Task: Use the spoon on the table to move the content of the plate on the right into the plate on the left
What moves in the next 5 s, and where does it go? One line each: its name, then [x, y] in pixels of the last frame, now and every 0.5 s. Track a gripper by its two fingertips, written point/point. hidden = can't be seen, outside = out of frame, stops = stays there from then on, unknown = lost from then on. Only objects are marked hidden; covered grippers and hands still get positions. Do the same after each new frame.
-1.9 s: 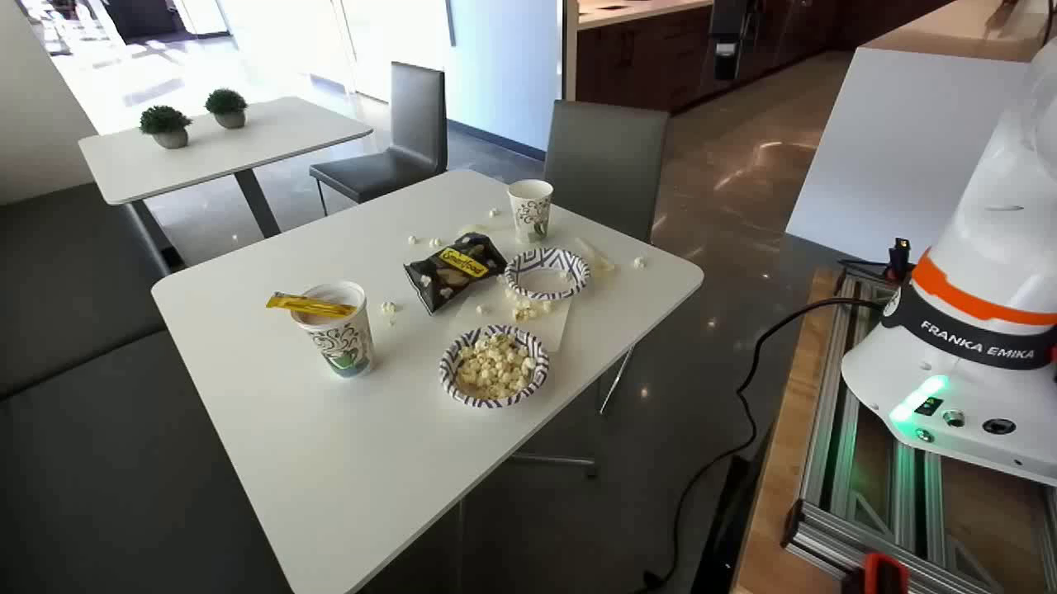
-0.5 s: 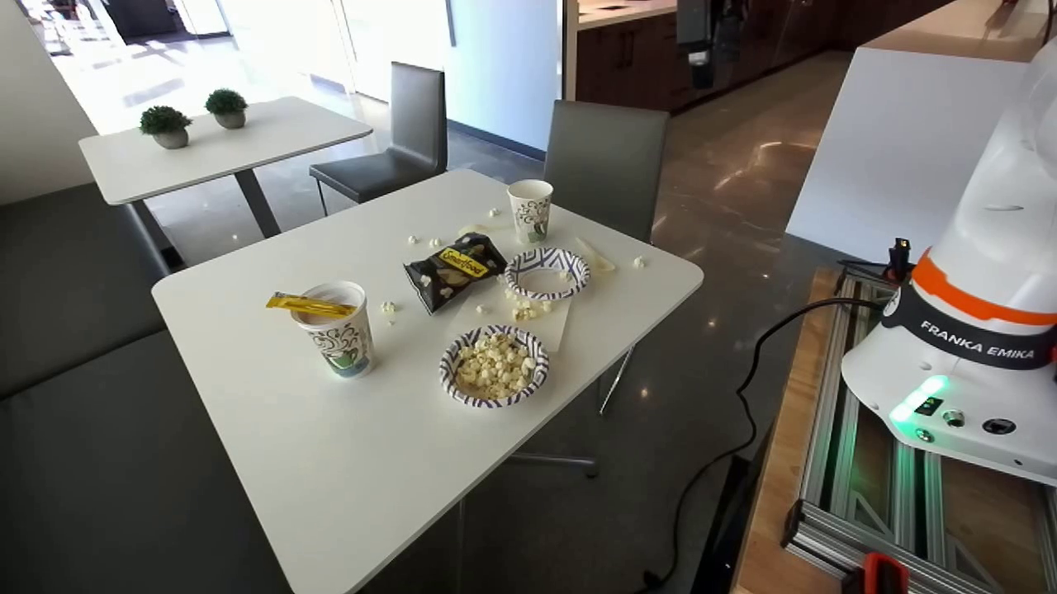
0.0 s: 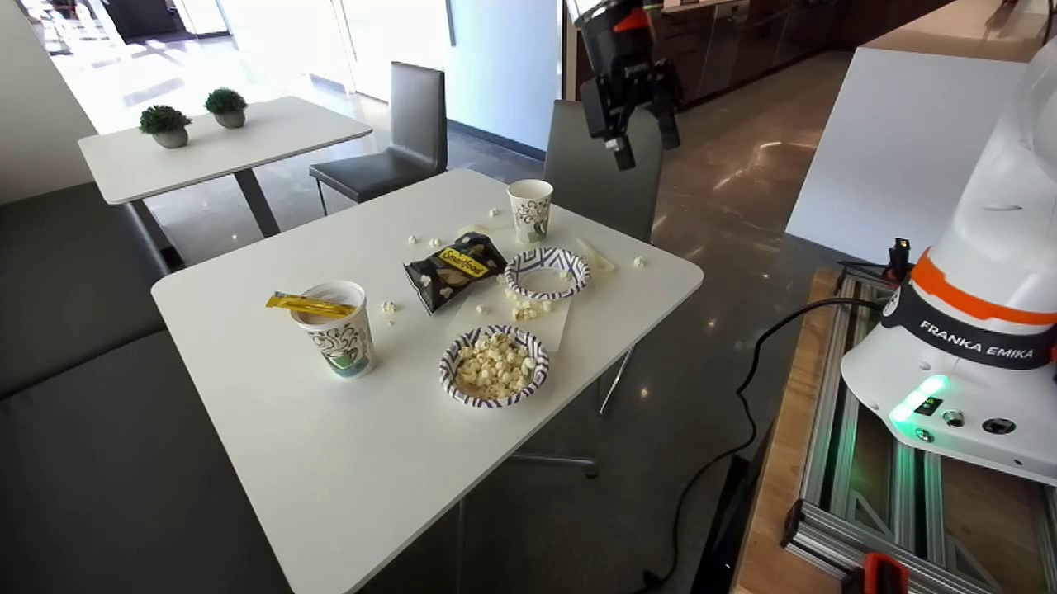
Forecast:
gripper: [673, 148]/[632, 168] [674, 194]/[629, 212] [671, 192]/[626, 210] [630, 200]/[585, 213] [631, 193]/[588, 201] [642, 224]/[599, 231] [631, 246]/[589, 254] [610, 246]/[579, 251] [604, 245]/[583, 249] [606, 251]/[591, 254] [596, 252]/[590, 253]

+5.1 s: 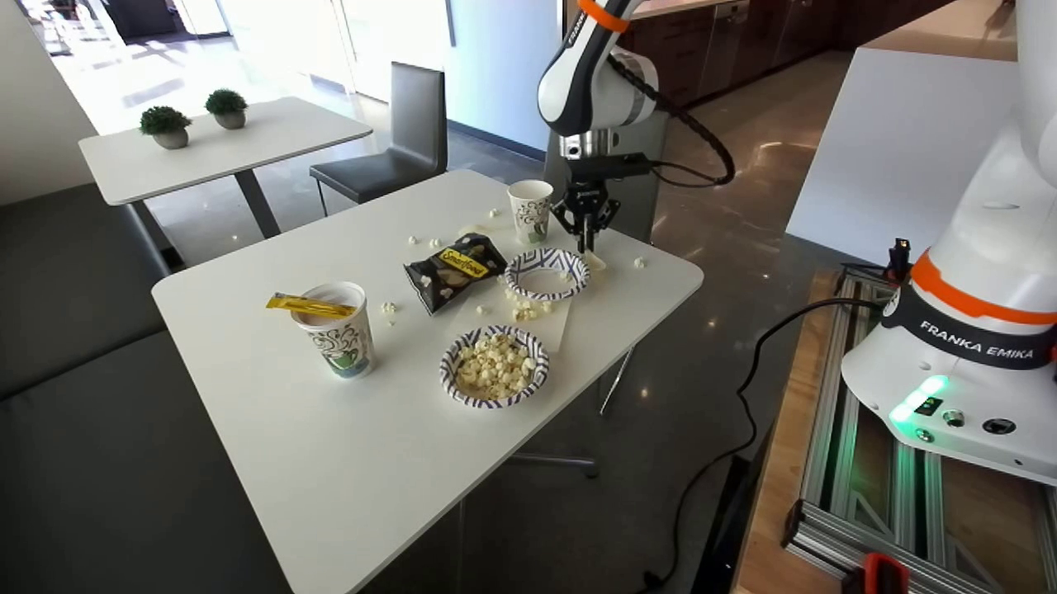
cream plastic spoon: [590, 254] [562, 210] [570, 199] [557, 206] [563, 201] [565, 198] [571, 208] [568, 226] [559, 241] [549, 249] [539, 258]
gripper: [590, 250]/[584, 251] [561, 205]/[555, 205] [571, 191]/[564, 192] [557, 201]/[550, 200] [570, 185]/[564, 185] [568, 189]/[561, 188] [577, 193]/[570, 193] [575, 208]/[568, 208] [568, 222]/[561, 221] [564, 227]/[558, 225] [552, 239]/[546, 237]

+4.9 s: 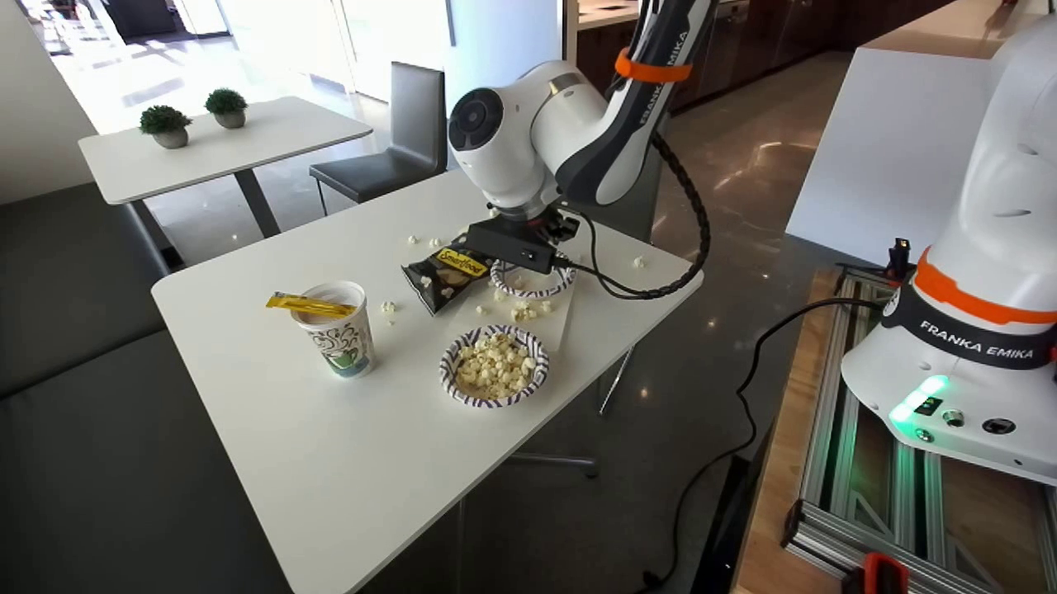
cream plastic spoon: [540, 257] [536, 260] [532, 262] [530, 269] [525, 274] [521, 277] [515, 267] [522, 269] [525, 277] stops
patterned paper plate full of popcorn: [494, 366] [494, 366] [494, 366] [492, 371] [487, 381] stops
white napkin with scattered popcorn: [519, 304] [517, 304] [515, 305] [514, 308] [509, 315] stops
gripper: [555, 238]/[549, 237] [544, 240]/[538, 238] [541, 242]/[535, 240] [541, 245]/[536, 244] [538, 251]/[533, 250] [534, 255]/[528, 253] [528, 248]/[522, 247] [534, 250]/[528, 248] [537, 257]/[532, 256] stops

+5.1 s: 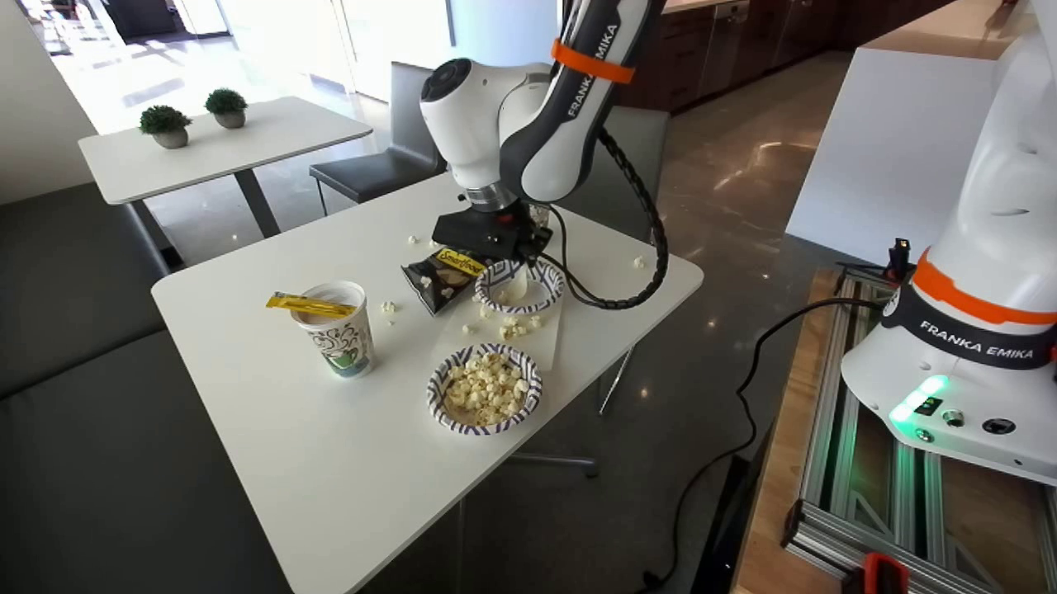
cream plastic spoon: [520, 280] [517, 282] [513, 284] [506, 285] [504, 285] [498, 292] [494, 296] [492, 301] stops
nearly empty patterned paper plate: [519, 287] [519, 287] [516, 289] [511, 289] [509, 289] [503, 294] [499, 299] stops
patterned paper plate full of popcorn: [484, 388] [484, 388] [482, 391] [482, 391] [482, 391] [479, 401] [475, 409] [472, 419] stops
black popcorn bag: [449, 272] [449, 272] [448, 274] [443, 275] [441, 276] [436, 281] [431, 284] stops
white napkin with scattered popcorn: [504, 320] [504, 320] [502, 322] [499, 322] [497, 322] [492, 329] [488, 334] stops
piece of popcorn: [505, 299] [504, 299] [501, 300] [496, 300] [494, 300] [490, 307] [487, 312] [485, 317] [484, 318] [476, 317] [477, 310]
gripper: [532, 262]/[526, 260] [528, 262]/[522, 261] [525, 266]/[519, 264] [518, 264]/[511, 262] [516, 265]/[510, 263] [511, 271]/[505, 269] [508, 277]/[502, 275] [507, 283]/[501, 281] [502, 291]/[496, 289] [498, 290]/[491, 288] [498, 278]/[492, 276]

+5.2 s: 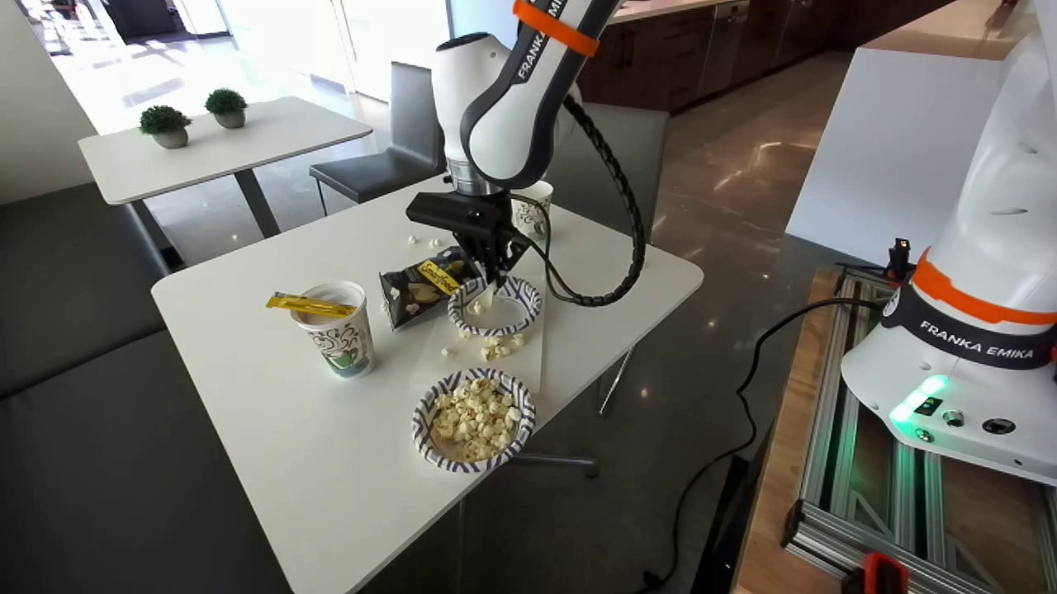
cream plastic spoon: [486, 295] [493, 310] [507, 331] [515, 359] [514, 361] [505, 364] [482, 366] [455, 367] [446, 355] [454, 348] [453, 357]
piece of popcorn: [477, 307] [488, 323] [506, 348] [519, 384] [519, 388] [508, 390] [484, 392] [457, 393] [449, 373] [459, 367] [474, 384]
gripper: [501, 283]/[494, 281] [506, 293]/[499, 292] [520, 312]/[511, 311] [520, 337]/[510, 337] [517, 338]/[507, 339] [508, 341]/[498, 342] [489, 346]/[479, 346] [462, 356]/[452, 355] [452, 343]/[442, 341] [457, 337]/[448, 335] [456, 346]/[447, 343]

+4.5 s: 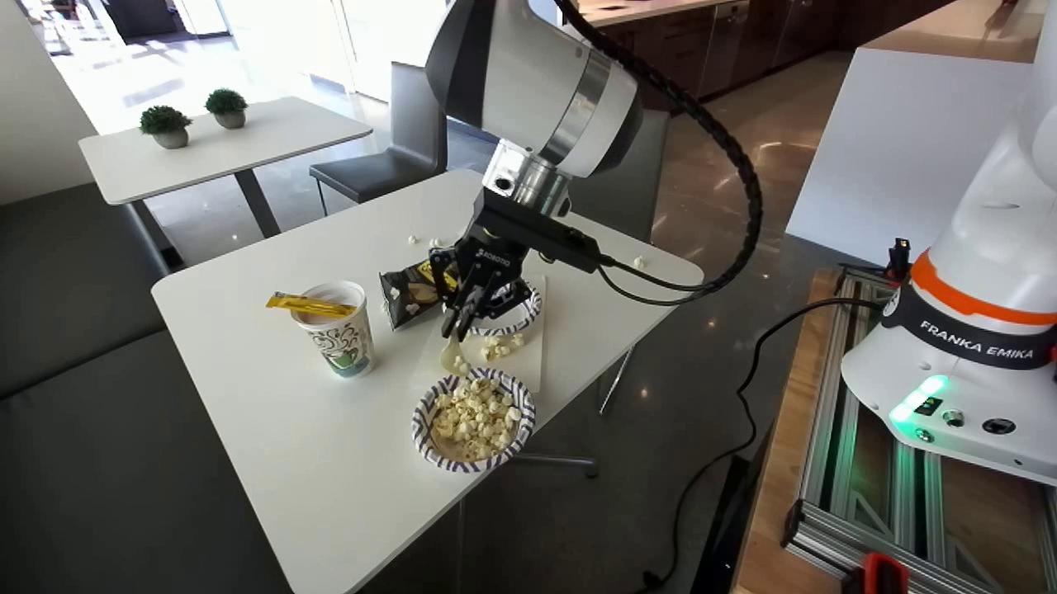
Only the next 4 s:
cream plastic spoon: [454, 348] [453, 357] [457, 347] [501, 327] [570, 304] [596, 318] [588, 310] stops
piece of popcorn: [459, 366] [475, 385] stops
gripper: [457, 338]/[448, 335] [455, 347]/[446, 343] [460, 336]/[451, 334] [498, 313]/[489, 312] [578, 292]/[571, 290] [600, 309]/[593, 307] [581, 274]/[558, 272] [552, 217]/[500, 224] [559, 136]/[505, 160]

